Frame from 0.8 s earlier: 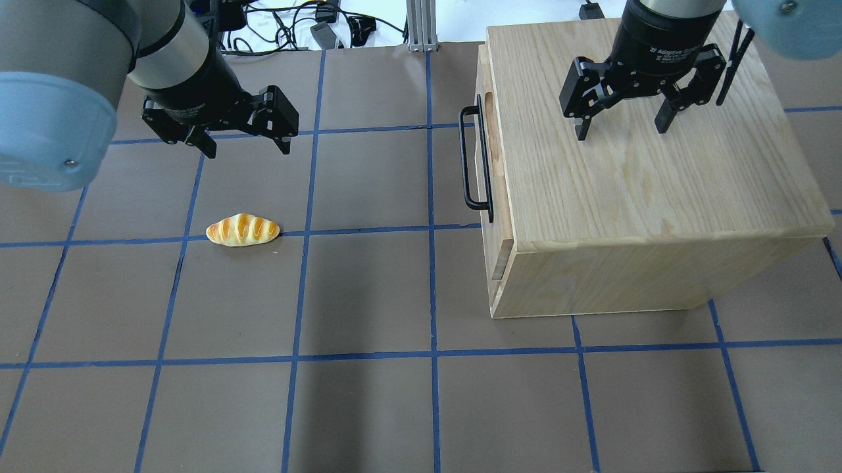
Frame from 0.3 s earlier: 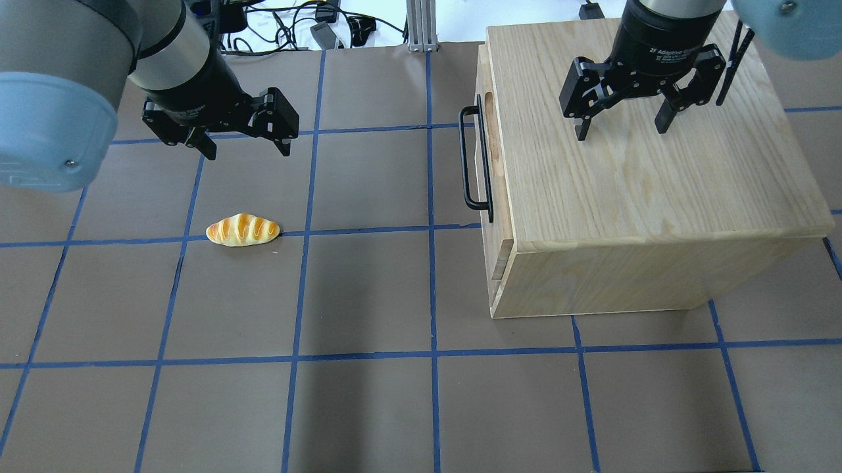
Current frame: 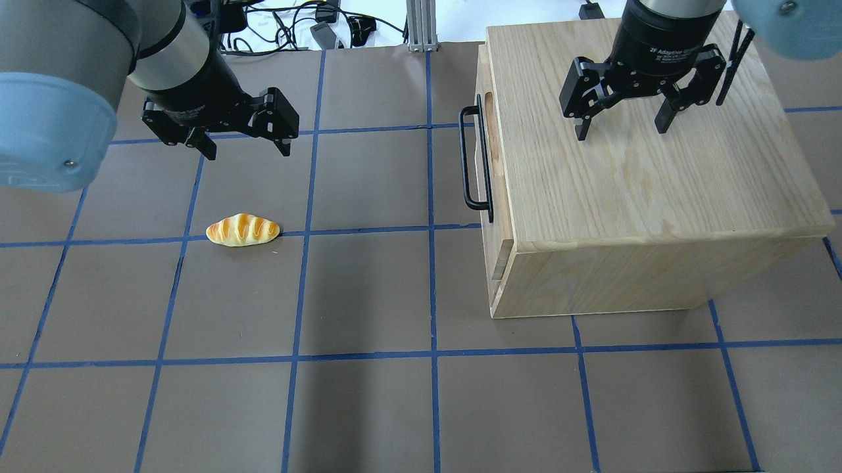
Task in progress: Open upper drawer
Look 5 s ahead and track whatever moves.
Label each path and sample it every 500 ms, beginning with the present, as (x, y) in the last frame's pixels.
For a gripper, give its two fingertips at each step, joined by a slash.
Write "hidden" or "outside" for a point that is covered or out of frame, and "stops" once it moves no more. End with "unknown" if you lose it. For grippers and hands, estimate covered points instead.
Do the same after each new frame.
wooden drawer with black handle: (603, 160) (603, 160) (603, 160) (603, 160) (603, 160) (603, 160) (601, 160) (572, 162) (517, 164) (475, 166) (457, 167)
robot's left gripper: (217, 154)/(285, 150) (218, 158)/(287, 154) (266, 159)/(329, 156) (364, 168)/(423, 161) (405, 167)/(462, 157) (419, 163)/(476, 153) (423, 165)/(478, 158) (389, 162)/(443, 158) (332, 153)/(385, 146) (284, 159)/(337, 153) (245, 149)/(301, 141)

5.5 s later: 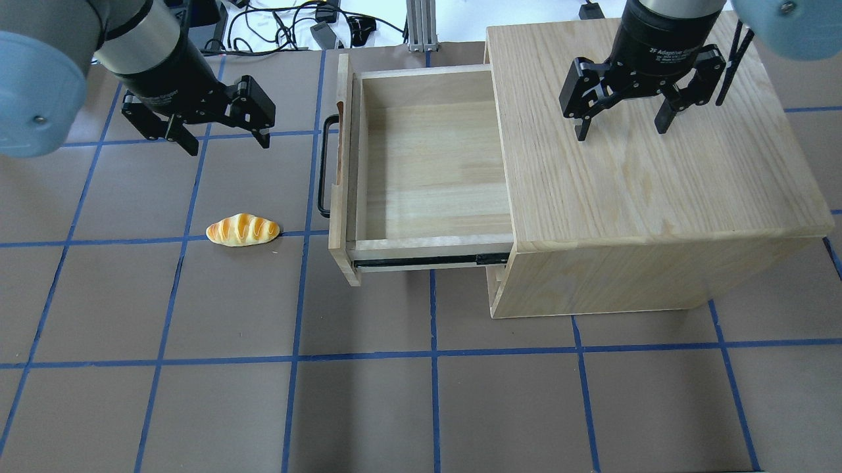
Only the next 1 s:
robot's left gripper: (200, 150)/(266, 143) (184, 160)/(256, 150) (192, 161)/(266, 153)

